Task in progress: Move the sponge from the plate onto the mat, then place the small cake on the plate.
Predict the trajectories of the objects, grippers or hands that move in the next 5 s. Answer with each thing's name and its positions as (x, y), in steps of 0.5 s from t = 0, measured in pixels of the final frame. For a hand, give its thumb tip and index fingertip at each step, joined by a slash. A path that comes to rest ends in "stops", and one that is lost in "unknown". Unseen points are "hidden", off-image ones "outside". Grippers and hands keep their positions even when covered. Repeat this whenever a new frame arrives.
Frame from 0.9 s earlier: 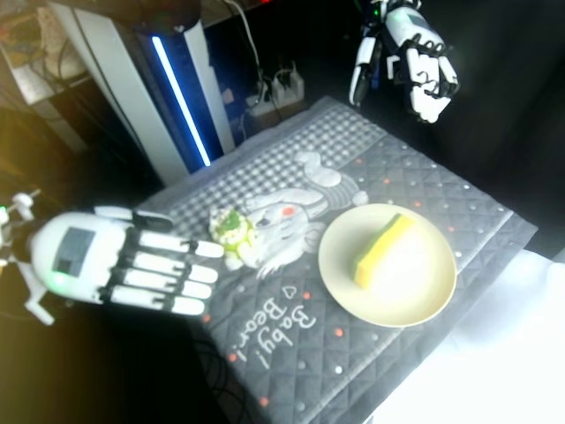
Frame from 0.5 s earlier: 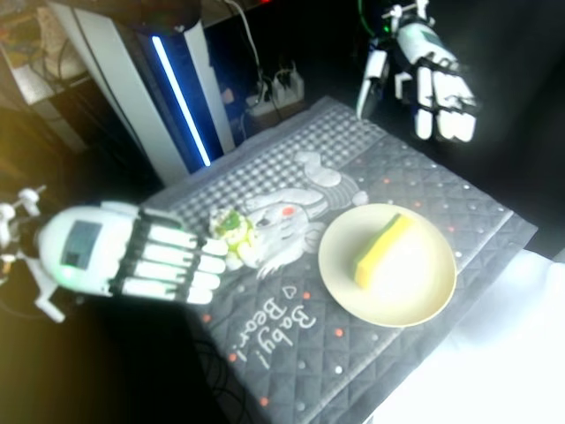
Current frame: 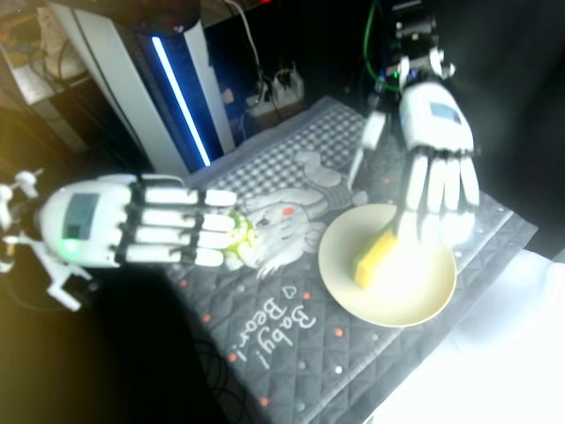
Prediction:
yellow sponge: (385, 251) (377, 248) (391, 173) (362, 158) (343, 149) stops
small green and white cake: (233, 233) (233, 233) (233, 233) (233, 233) (233, 233) (233, 232) (233, 230) (233, 230) (238, 230) (254, 218) (305, 217)
left robot hand: (188, 191)/(236, 199) (194, 193)/(243, 197) (196, 196)/(243, 202) (205, 212)/(260, 218) (213, 217)/(270, 224) (217, 211)/(269, 223) (217, 211)/(266, 228) (213, 205)/(264, 225) (214, 184)/(268, 202) (237, 188)/(295, 188) (294, 194)/(350, 186)
right robot hand: (350, 189)/(405, 245) (380, 225)/(403, 261) (397, 143)/(431, 179) (366, 132)/(389, 163) (335, 128)/(366, 160) (317, 129)/(370, 170) (318, 126)/(372, 168) (320, 126)/(371, 167) (319, 125)/(369, 166) (318, 126)/(368, 167) (314, 128)/(365, 167)

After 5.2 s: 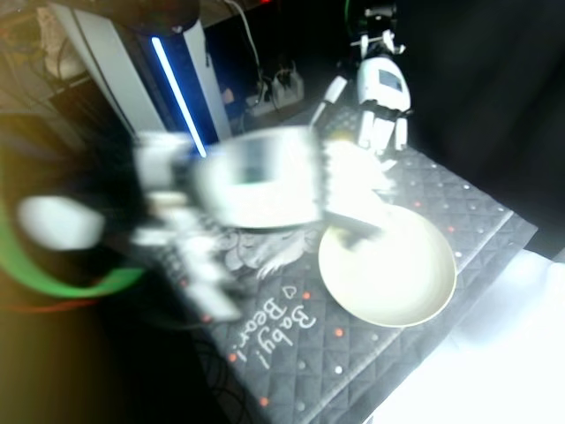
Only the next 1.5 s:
small green and white cake: (348, 223) hidden (379, 275) (379, 275)
left robot hand: (335, 199)/(388, 193) (375, 247)/(408, 247) (388, 225)/(444, 226) (220, 209)/(309, 211)
right robot hand: (311, 129)/(362, 165) (310, 137)/(350, 178) (314, 137)/(357, 171) (337, 98)/(404, 110)

